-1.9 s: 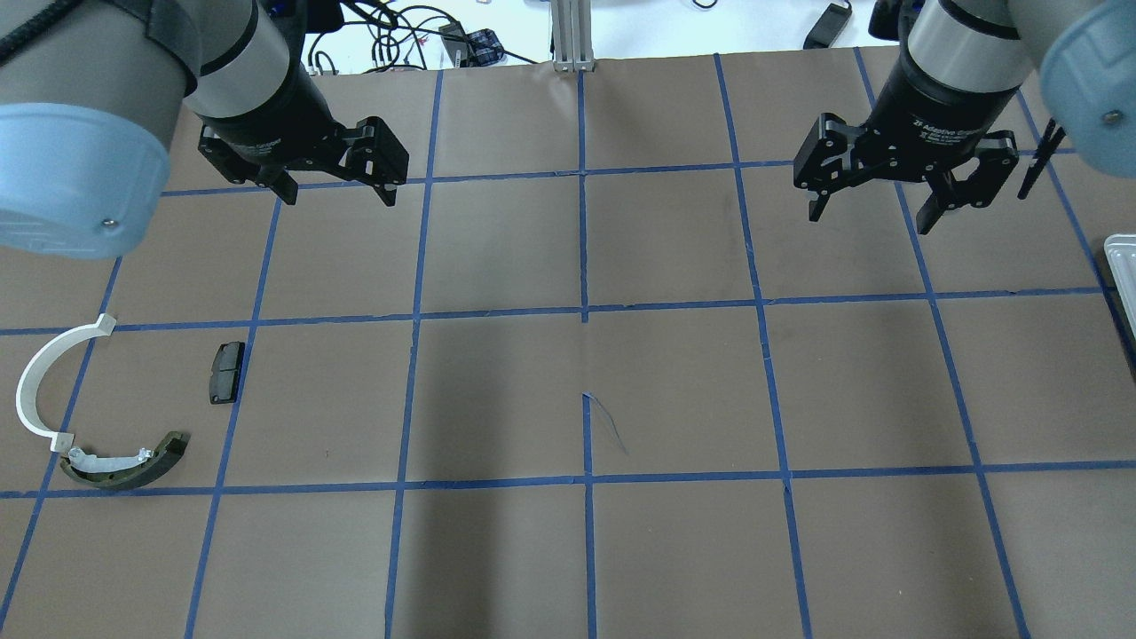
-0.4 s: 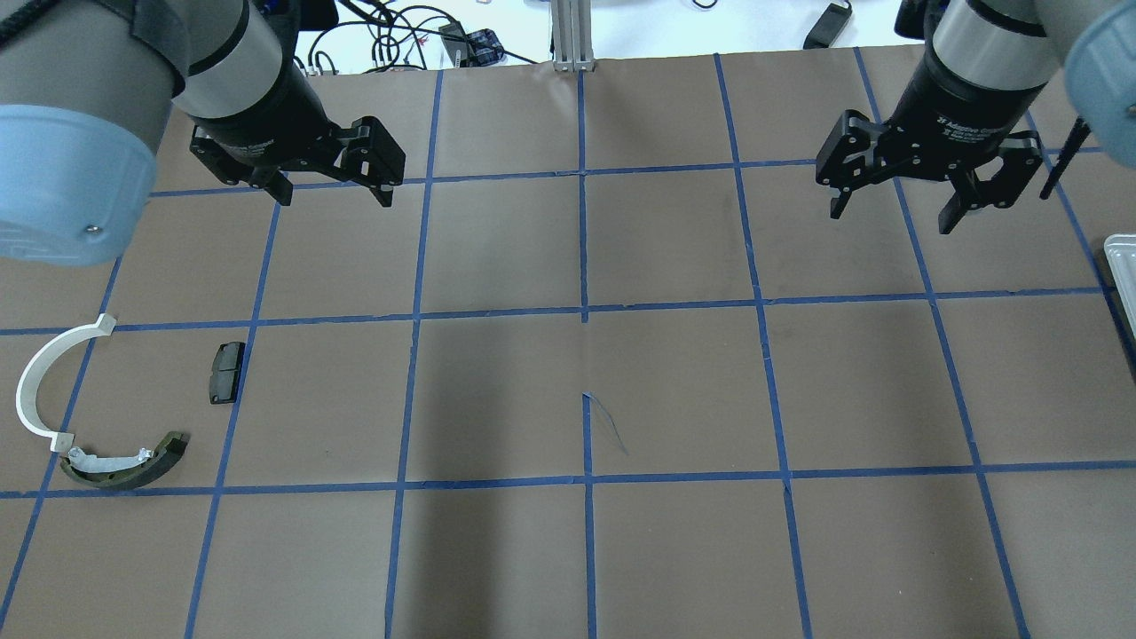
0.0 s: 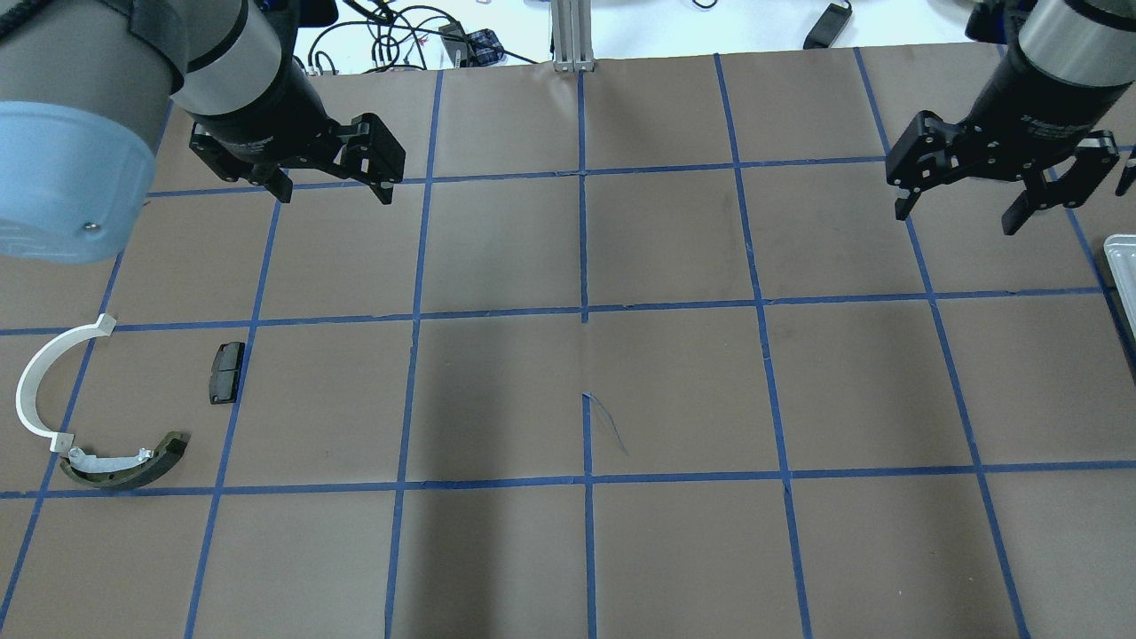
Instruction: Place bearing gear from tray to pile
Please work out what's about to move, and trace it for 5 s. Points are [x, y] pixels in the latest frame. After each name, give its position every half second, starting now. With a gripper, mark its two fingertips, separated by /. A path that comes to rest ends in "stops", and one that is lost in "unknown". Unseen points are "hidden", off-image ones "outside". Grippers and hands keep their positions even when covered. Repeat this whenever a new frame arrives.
robot's right gripper: [901, 211]/[1003, 226] [1019, 218]/[1114, 220] [1132, 230]/outside outside outside outside outside outside outside [1131, 274]/outside [916, 229]/[932, 227]

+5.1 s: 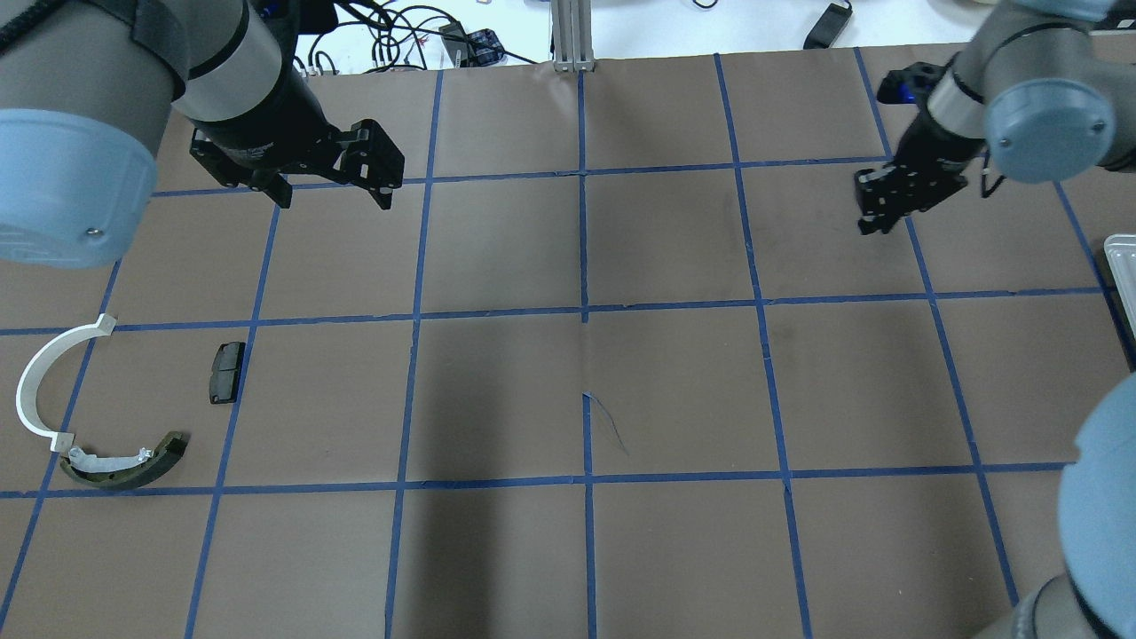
small black bearing gear: [873, 227] [705, 264] [607, 336] [582, 357] [557, 379] [554, 382] [554, 382] [554, 382] [554, 382] [541, 371] [490, 325]
robot's left gripper: [294, 200]/[385, 201] [294, 201]/[385, 202] [293, 200]/[384, 201] [292, 201]/[382, 201] [323, 255]/[404, 254] [378, 310]/[448, 309] [484, 362]/[551, 359] [517, 376]/[581, 375] [522, 384]/[581, 384] [540, 383]/[561, 383] [486, 333]/[507, 331]
robot's right gripper: [885, 227]/[901, 226] [701, 259]/[718, 261] [601, 333]/[618, 337] [555, 377]/[572, 380] [541, 362]/[586, 372] [646, 281]/[712, 296] [860, 236]/[931, 252] [1002, 230]/[1078, 246] [1096, 238]/outside outside outside

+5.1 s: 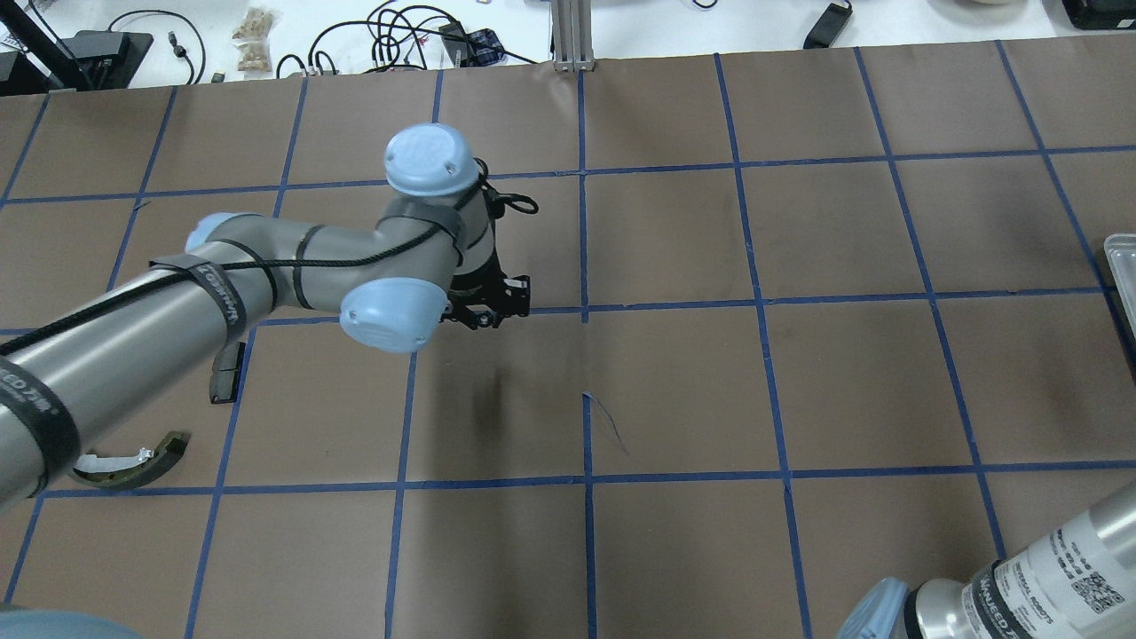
small black bearing gear: [483, 319] [340, 298] [243, 314] [173, 335] [188, 360] stops
small black bearing gear: hidden hidden hidden hidden hidden hidden [891, 254] [778, 281] [657, 327] [561, 376] [557, 381]
robot's left gripper: [471, 326]/[492, 324] [339, 302]/[360, 302] [205, 323]/[224, 325] [166, 349]/[186, 349] [145, 340]/[191, 342] [160, 296]/[227, 294] [225, 248]/[306, 239] [267, 234]/[357, 230] [278, 229]/[368, 228] [276, 227]/[367, 225] [286, 234]/[375, 232]
robot's right gripper: outside outside outside outside outside [1131, 222]/outside [955, 241]/[972, 243] [764, 276]/[781, 282] [619, 343]/[635, 349] [557, 373]/[572, 380] [544, 346]/[587, 366]

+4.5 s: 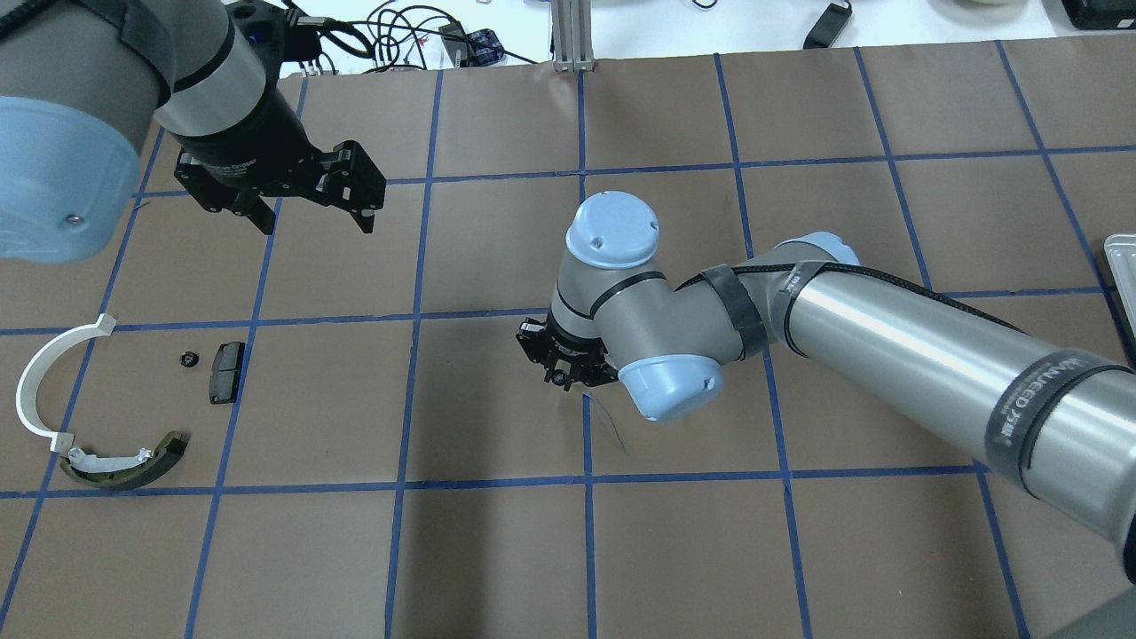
small black bearing gear: [557, 378] [557, 381] [556, 385] [556, 387] [556, 387] [556, 387] [557, 382] [501, 321] [330, 300] [197, 326] [166, 334]
robot's left gripper: [276, 227]/[367, 225] [287, 234]/[375, 232] [373, 270]/[454, 266] [480, 338]/[550, 332] [516, 384]/[581, 379] [532, 389]/[584, 385] [551, 387]/[568, 386] [501, 324]/[519, 322] [330, 301]/[348, 300] [194, 328]/[211, 328] [157, 335]/[173, 336]
robot's right gripper: [556, 373]/[571, 380] [544, 343]/[589, 364] [622, 281]/[686, 305] [701, 278]/[778, 296] [734, 282]/[822, 298] [775, 272]/[866, 283] [809, 238]/[906, 249] [821, 225]/[923, 235] [821, 219]/[924, 231] [805, 235]/[906, 248] [804, 238]/[905, 251]

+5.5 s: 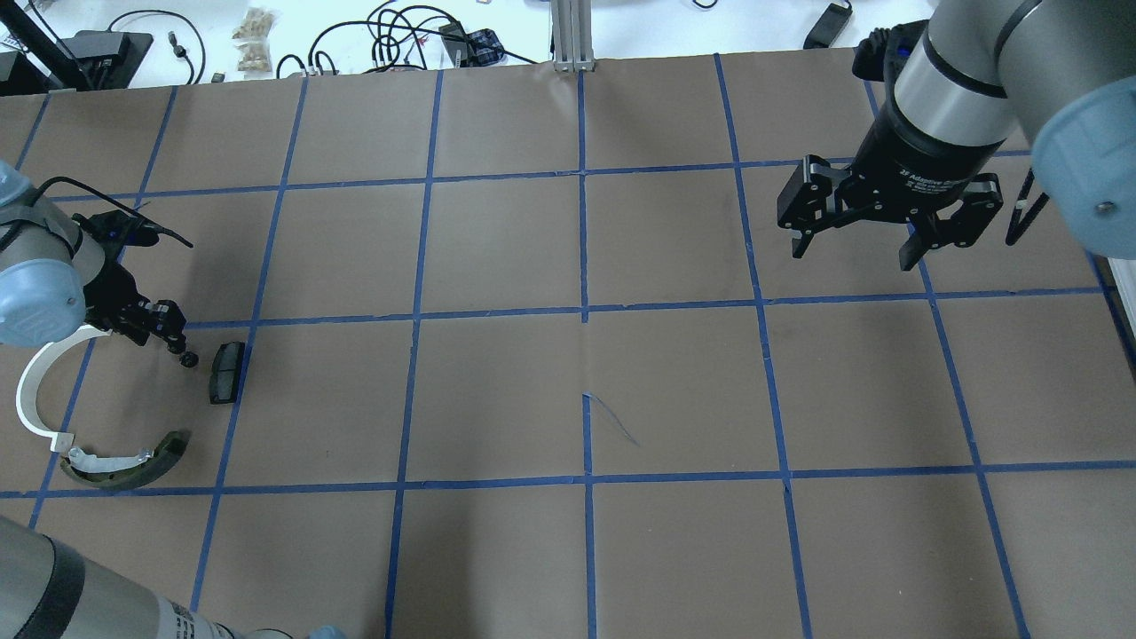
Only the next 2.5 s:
robot's left gripper: [148, 341]/[177, 343] [114, 331]/[174, 337] [130, 288]/[200, 287] [201, 231]/[286, 220] [263, 178]/[353, 175] [266, 173]/[357, 169]

